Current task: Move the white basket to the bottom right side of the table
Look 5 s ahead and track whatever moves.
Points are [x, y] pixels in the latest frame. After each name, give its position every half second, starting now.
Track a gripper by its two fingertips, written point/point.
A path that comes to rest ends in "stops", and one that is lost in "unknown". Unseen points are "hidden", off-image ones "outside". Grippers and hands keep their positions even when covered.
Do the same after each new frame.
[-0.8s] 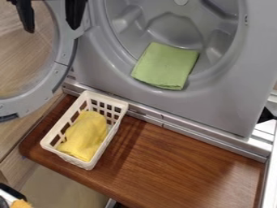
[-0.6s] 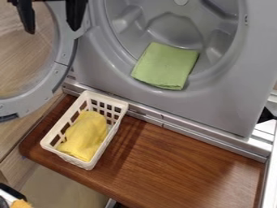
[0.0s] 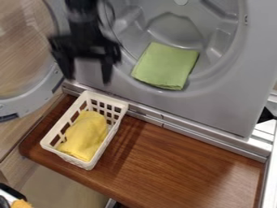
white plastic basket: [85, 130] [85, 130] [85, 130] [89, 131] [94, 133] [125, 128] [156, 146] [170, 168] [174, 171] stops
yellow cloth: [84, 135] [84, 135] [84, 135] [89, 136] [94, 137] [124, 132] [156, 153] [167, 178] [171, 181] [176, 184] [177, 184]
black robot gripper: [69, 79]/[106, 83] [98, 111]/[128, 117] [98, 137]/[126, 145] [103, 138]/[121, 144] [107, 140]/[116, 144] [141, 137]/[150, 143] [175, 160]/[184, 165] [187, 186]/[199, 192] [184, 192]/[203, 201] [171, 158]/[208, 175] [142, 128]/[180, 141]

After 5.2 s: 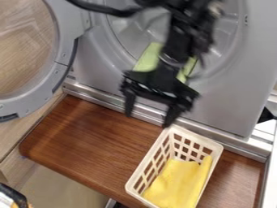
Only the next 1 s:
black robot gripper: [128, 116]/[165, 127] [112, 95]/[149, 108] [97, 79]/[127, 96]

